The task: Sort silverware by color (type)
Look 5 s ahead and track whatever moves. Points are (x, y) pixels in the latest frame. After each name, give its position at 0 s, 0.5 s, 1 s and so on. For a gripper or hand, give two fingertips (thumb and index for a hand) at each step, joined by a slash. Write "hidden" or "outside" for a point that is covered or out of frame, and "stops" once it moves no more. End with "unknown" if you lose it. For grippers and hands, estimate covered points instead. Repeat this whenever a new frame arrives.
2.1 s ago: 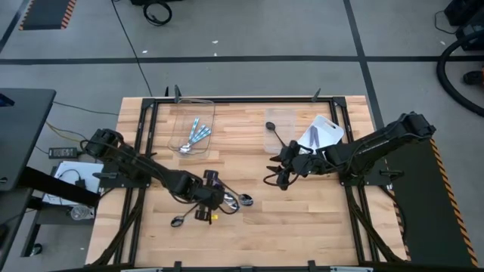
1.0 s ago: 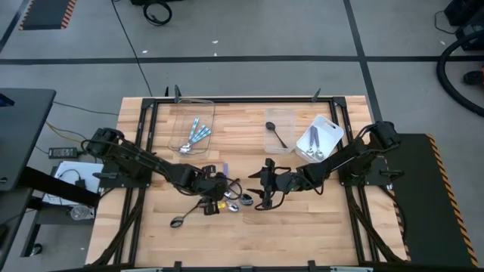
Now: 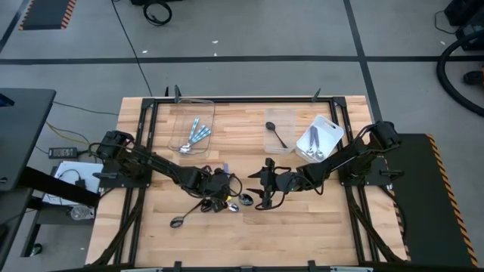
black spoon: (216, 193) (212, 196) (209, 190) (215, 180) (221, 170) (229, 166) (238, 165) (244, 162) (249, 160) (255, 158) (270, 137)
robot's left gripper: (219, 186)/(223, 194) (219, 187)/(221, 192) (219, 189)/(219, 190) (223, 181)/(224, 183) (230, 170)/(230, 171) (237, 165)/(236, 166) (243, 173)/(242, 173) (257, 171)/(256, 171) (260, 170)/(259, 170) (261, 165)/(258, 165) (263, 169)/(258, 173)
robot's right gripper: (247, 189)/(248, 177) (246, 189)/(248, 177) (247, 189)/(248, 177) (248, 179)/(251, 167) (251, 175)/(254, 164) (251, 175)/(254, 165) (253, 160)/(257, 153) (249, 159)/(252, 152) (249, 158)/(251, 154) (249, 155)/(249, 154) (259, 138)/(259, 138)

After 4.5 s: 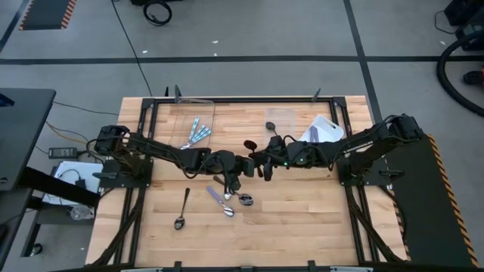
black spoon: (255, 158) (270, 137) (277, 122) (271, 116) (274, 121) (277, 127) stops
lavender-handled spoon: (226, 181) (226, 181) (226, 181) (226, 181) (226, 181) (226, 181) (226, 181) (226, 181) (226, 180) (235, 174) (246, 166)
robot's left gripper: (261, 165)/(258, 165) (263, 169)/(258, 173) (261, 180)/(257, 189) (252, 179)/(249, 188) (234, 180)/(231, 189) (227, 184)/(224, 193) (229, 192)/(225, 199) (231, 195)/(228, 203) (228, 195)/(226, 199) (229, 195)/(228, 195) (240, 185)/(239, 185)
robot's right gripper: (249, 155)/(249, 154) (259, 138)/(259, 138) (275, 121)/(276, 121) (279, 126)/(279, 126) (277, 128)/(280, 127) (276, 124)/(279, 122) (272, 139)/(275, 135) (269, 149)/(272, 145) (268, 156)/(271, 152) (267, 158)/(270, 154) (261, 163)/(264, 158)

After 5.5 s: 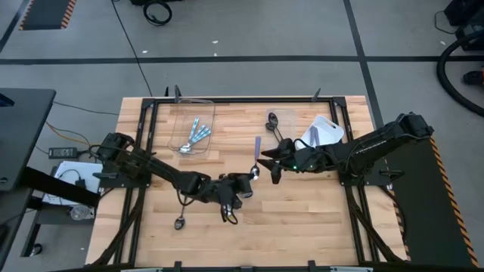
lavender-handled spoon: (256, 158) (259, 157) (264, 155) (282, 147) (299, 138) (311, 136) (313, 139) stops
robot's left gripper: (253, 174)/(253, 174) (259, 174)/(259, 174) (260, 169)/(259, 169) (260, 170)/(257, 174) (255, 187)/(252, 195) (241, 186)/(239, 192) (231, 185)/(229, 191) (225, 190)/(222, 196) (221, 195)/(217, 203) (218, 199)/(216, 203) (217, 197)/(216, 199)
robot's right gripper: (258, 160)/(262, 153) (255, 159)/(258, 152) (256, 156)/(257, 154) (264, 154)/(265, 152) (293, 136)/(294, 135) (310, 131)/(312, 130) (317, 137)/(320, 137) (314, 140)/(321, 138) (305, 139)/(314, 136) (288, 142)/(295, 137) (281, 147)/(287, 141)

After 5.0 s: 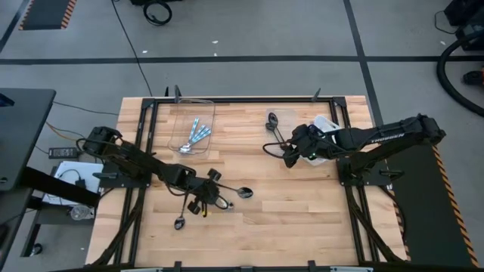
lavender-handled spoon: (219, 196) (228, 181) (245, 170) (245, 169) (245, 169) (245, 168) (245, 168) (246, 169) (246, 170) (248, 171) (265, 149)
robot's left gripper: (217, 197)/(216, 199) (230, 178)/(229, 179) (240, 173)/(240, 173) (239, 176)/(239, 176) (231, 185)/(231, 186) (226, 189)/(226, 190) (220, 184)/(220, 184) (214, 182)/(214, 183) (212, 184)/(212, 184) (212, 184)/(212, 184) (212, 180)/(212, 181)
robot's right gripper: (281, 147)/(287, 141) (270, 155)/(275, 149) (256, 163)/(261, 156) (255, 171)/(260, 164) (247, 171)/(251, 163) (242, 168)/(246, 160) (239, 168)/(243, 160) (240, 170)/(243, 161) (246, 173)/(249, 169) (250, 175)/(250, 174) (260, 153)/(261, 152)

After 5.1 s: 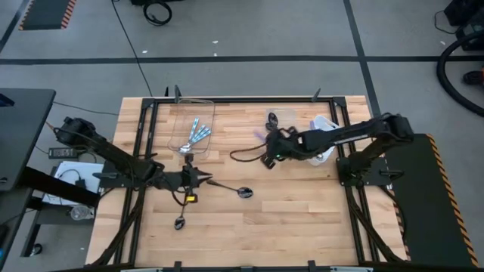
lavender-handled spoon: (269, 144) (304, 137) (315, 140) (314, 140) (316, 141) stops
robot's left gripper: (213, 176)/(213, 178) (214, 168)/(215, 172) (215, 166)/(216, 170) (215, 166)/(216, 170) (215, 167)/(216, 171) (214, 167)/(215, 171) (214, 168)/(215, 172) (215, 177)/(215, 181) (202, 183)/(203, 189) (188, 193)/(191, 197) (183, 202)/(187, 205)
robot's right gripper: (268, 147)/(269, 145) (301, 138)/(303, 138) (314, 142)/(316, 142) (316, 143)/(321, 143) (313, 136)/(322, 134) (312, 133)/(320, 130) (319, 132)/(327, 131) (302, 130)/(309, 127) (272, 141)/(277, 137) (253, 162)/(256, 155) (256, 168)/(258, 161)

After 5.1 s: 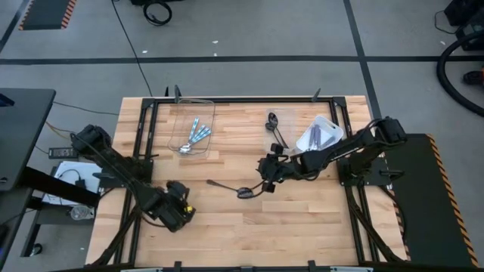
black spoon: (183, 209) (183, 209) (187, 208) (203, 193) (221, 173) (239, 155) (249, 142) (256, 135) (264, 133) (270, 132) (274, 130)
human hand: outside outside outside outside outside outside outside outside (236, 261)/(245, 265) (246, 256)/(255, 260) (247, 251)/(256, 255)
robot's left gripper: (182, 203)/(186, 206) (181, 211)/(186, 213) (184, 213)/(185, 213) (204, 195)/(204, 195) (218, 172)/(219, 172) (240, 154)/(241, 155) (247, 141)/(247, 141) (256, 136)/(255, 137) (264, 128)/(263, 128) (272, 130)/(271, 130) (274, 123)/(273, 124)
robot's right gripper: (257, 170)/(258, 162) (258, 178)/(259, 170) (259, 180)/(260, 172) (256, 179)/(257, 171) (253, 165)/(255, 158) (275, 142)/(279, 135) (286, 140)/(290, 132) (287, 140)/(290, 133) (285, 137)/(289, 130) (283, 137)/(287, 130) (280, 135)/(286, 131)

